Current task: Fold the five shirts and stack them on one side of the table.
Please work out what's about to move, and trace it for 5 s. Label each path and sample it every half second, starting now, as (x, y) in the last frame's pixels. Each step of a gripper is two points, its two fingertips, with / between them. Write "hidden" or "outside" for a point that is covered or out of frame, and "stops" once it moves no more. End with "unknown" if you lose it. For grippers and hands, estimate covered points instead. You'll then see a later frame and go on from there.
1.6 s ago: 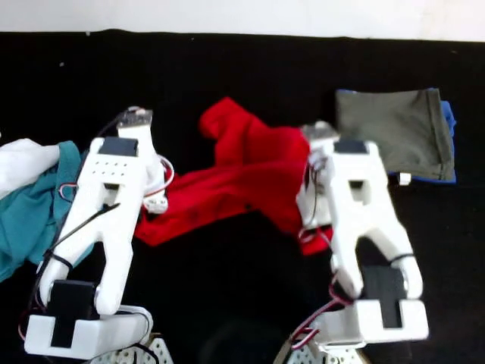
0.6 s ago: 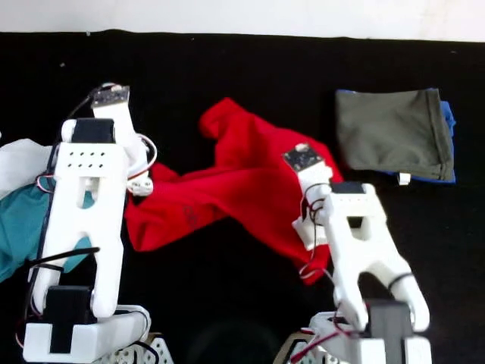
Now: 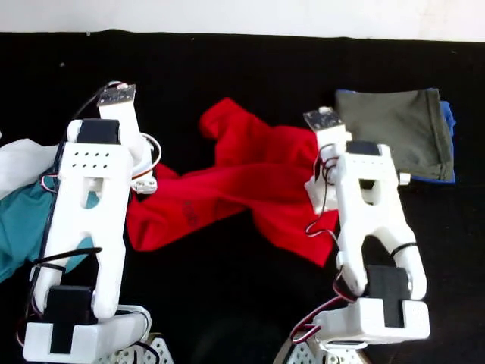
red shirt: (242, 186) (242, 185) (244, 183) (248, 186) (251, 194) (247, 193) (243, 193) (241, 193) (241, 193) (241, 193) (241, 183)
left gripper: (136, 199)/(141, 200) (137, 196)/(141, 197) (137, 208)/(145, 211) (142, 236)/(159, 241) (149, 244)/(175, 253) (142, 221)/(168, 228) (135, 199)/(161, 203) (131, 201)/(158, 205) (132, 239)/(160, 246) (139, 259)/(160, 267) (133, 223)/(138, 224)
right gripper: (321, 212)/(326, 211) (317, 240)/(321, 240) (317, 253)/(321, 253) (330, 246)/(335, 246) (348, 246)/(352, 246) (348, 245)/(353, 246) (348, 245)/(353, 246) (348, 245)/(353, 245) (347, 244)/(352, 244) (347, 243)/(352, 244) (345, 218)/(349, 219)

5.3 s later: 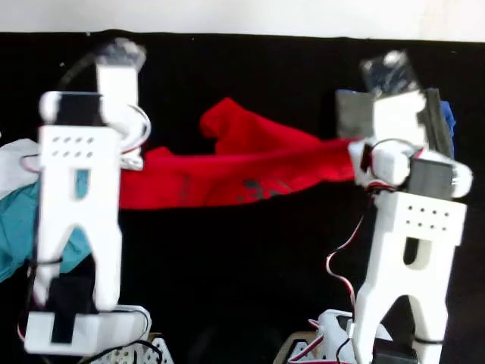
red shirt: (239, 164) (251, 157) (260, 182) (268, 200) (261, 190) (252, 174) (242, 158) (244, 180) (244, 192) stops
left gripper: (117, 173)/(123, 173) (78, 141)/(86, 141) (52, 142)/(62, 141) (46, 170)/(57, 169) (66, 156)/(75, 155) (91, 130)/(98, 130) (116, 105)/(121, 105) (118, 157)/(124, 158) (117, 198)/(122, 199) (133, 231)/(138, 233) (130, 213)/(140, 214)
right gripper: (360, 154)/(365, 155) (426, 98)/(436, 99) (464, 107)/(476, 109) (476, 167)/(483, 171) (438, 149)/(445, 152) (390, 109)/(396, 111) (341, 70)/(346, 70) (318, 115)/(324, 115) (327, 155)/(333, 155) (348, 218)/(352, 219) (335, 211)/(341, 211)

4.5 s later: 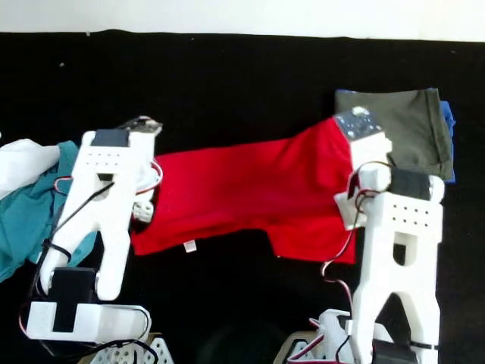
red shirt: (247, 192) (244, 193) (241, 194) (235, 195) (227, 194) (227, 194) (227, 194) (227, 194) (227, 194) (215, 192) (197, 190)
teal shirt: (39, 214) (39, 214) (39, 214) (39, 214) (39, 214) (39, 214) (23, 214) (20, 216) stops
left gripper: (133, 231)/(138, 233) (130, 213)/(140, 214) (128, 194)/(143, 196) (121, 176)/(136, 178) (118, 158)/(132, 159) (74, 176)/(82, 175) (2, 190)/(9, 187) (16, 190)/(23, 188) (94, 185)/(109, 186) (110, 179)/(122, 180) (89, 177)/(96, 176)
right gripper: (348, 218)/(352, 219) (335, 211)/(341, 211) (321, 204)/(329, 203) (313, 197)/(320, 197) (311, 195)/(317, 194) (311, 191)/(318, 190) (299, 165)/(306, 163) (298, 163)/(305, 161) (298, 162)/(305, 160) (300, 157)/(307, 155) (294, 154)/(303, 152)

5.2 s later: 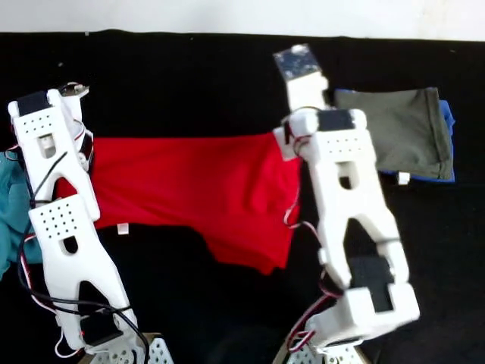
red shirt: (189, 190) (191, 190) (194, 190) (195, 190) (195, 190) (195, 190) (195, 190) (193, 184) (189, 175) (186, 171) (186, 171)
left gripper: (82, 177)/(89, 176) (79, 175)/(90, 174) (76, 174)/(91, 172) (67, 190)/(86, 187) (68, 216)/(84, 213) (74, 221)/(86, 220) stops
right gripper: (289, 154)/(300, 152) (292, 148)/(303, 146) (296, 142)/(305, 141) (292, 140)/(304, 138) (251, 179)/(266, 172) (225, 235)/(243, 224) (226, 252)/(240, 243) (231, 226)/(239, 220) (236, 184)/(241, 182) (242, 149)/(249, 146) (244, 135)/(258, 131)

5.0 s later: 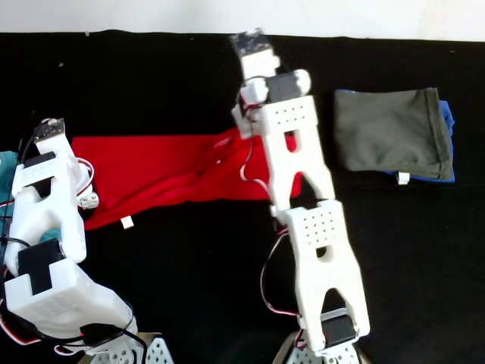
left gripper: (74, 221)/(86, 220) (74, 221)/(86, 220) (74, 221)/(86, 220) (74, 221)/(86, 220) (74, 221)/(86, 220) (74, 221)/(86, 220) (74, 221)/(86, 220) (67, 207)/(84, 202) (58, 188)/(80, 180) (75, 190)/(99, 184) (97, 180)/(103, 180)
right gripper: (244, 135)/(258, 131) (232, 144)/(245, 139) (221, 152)/(232, 148) (210, 158)/(220, 153) (207, 147)/(216, 143) (219, 145)/(228, 141) (203, 153)/(212, 149) (218, 143)/(228, 139) (242, 127)/(252, 124) (268, 154)/(278, 151) (302, 173)/(311, 171)

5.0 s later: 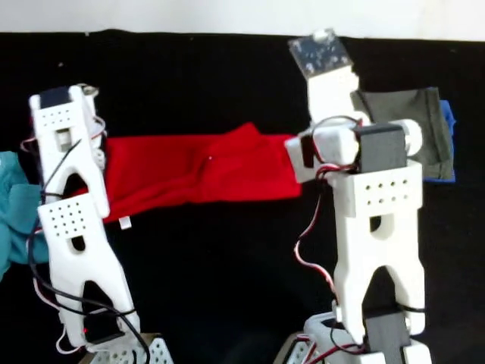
red shirt: (186, 171) (195, 170) (204, 169) (211, 167) (220, 167) (225, 168) stops
left gripper: (97, 180)/(103, 180) (142, 169)/(148, 169) (187, 158)/(192, 159) (228, 147)/(233, 148) (245, 140)/(257, 144) (225, 143)/(237, 147) (240, 168)/(248, 171) (252, 164)/(260, 168) (259, 172)/(267, 176) (232, 180)/(240, 184) (183, 177)/(190, 180)
right gripper: (302, 173)/(311, 171) (309, 211)/(318, 210) (316, 248)/(324, 248) (322, 278)/(330, 278) stops

